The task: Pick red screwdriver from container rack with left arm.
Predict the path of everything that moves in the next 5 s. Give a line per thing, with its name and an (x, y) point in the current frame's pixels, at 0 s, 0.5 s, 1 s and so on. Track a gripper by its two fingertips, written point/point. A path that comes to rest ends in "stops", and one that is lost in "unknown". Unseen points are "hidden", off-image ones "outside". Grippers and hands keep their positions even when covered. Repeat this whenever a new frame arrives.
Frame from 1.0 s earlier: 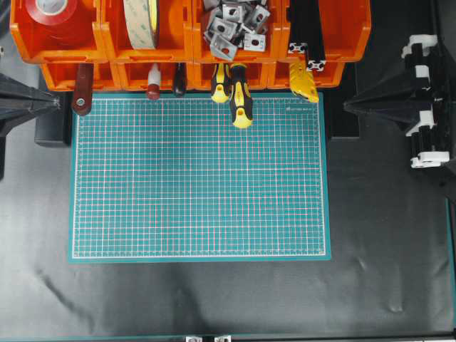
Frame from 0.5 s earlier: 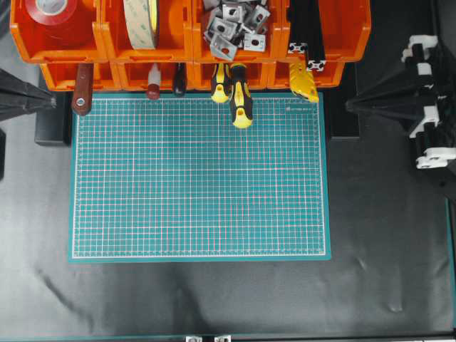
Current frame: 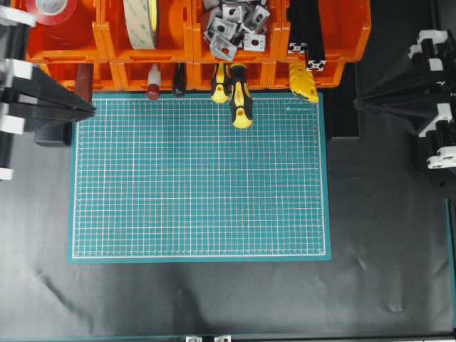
red and white screwdriver: (154, 74) (154, 74) (154, 74) (154, 74) (154, 74) (154, 74) (154, 74) (155, 74) (159, 84) (161, 142) (163, 199)
robot's left gripper: (94, 104)/(93, 110) (130, 125)/(129, 130) (145, 139)/(145, 143) (146, 123)/(146, 127) (159, 113)/(159, 117) (163, 92)/(161, 124) (160, 71)/(158, 114) (157, 68)/(156, 107) (165, 85)/(164, 104) (164, 138)/(162, 155) (152, 233)/(145, 243)
robot's right gripper: (361, 108)/(360, 99) (363, 112)/(362, 104) (363, 113)/(362, 104) (364, 123)/(363, 115) (375, 121)/(374, 113) (374, 124)/(373, 116) (375, 130)/(373, 122) (374, 132)/(373, 124) (373, 133)/(372, 125) (377, 131)/(375, 123) (385, 126)/(383, 118)

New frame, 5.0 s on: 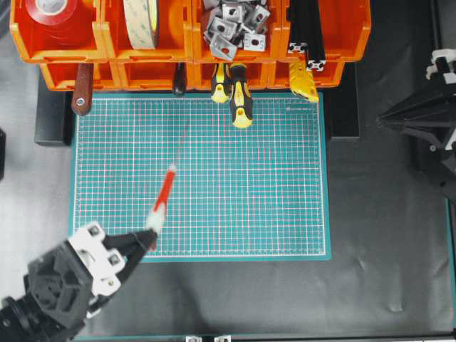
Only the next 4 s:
red and white screwdriver: (163, 199) (178, 186) (193, 172) (199, 171) (200, 179) (201, 182) stops
robot's left gripper: (152, 233)/(145, 243) (174, 235)/(165, 243) (194, 193)/(185, 203) (197, 191)/(188, 202) (194, 194)/(185, 209) (188, 190)/(173, 233) (135, 154)/(132, 213) (31, 101)/(21, 165) (16, 83)/(10, 145)
robot's right gripper: (385, 126)/(383, 118) (393, 116)/(391, 108) (390, 116)/(388, 108) (389, 117)/(387, 109) (388, 118)/(386, 110) (388, 118)/(386, 110) (387, 119)/(385, 111) (385, 120)/(383, 112) (383, 122)/(381, 114)

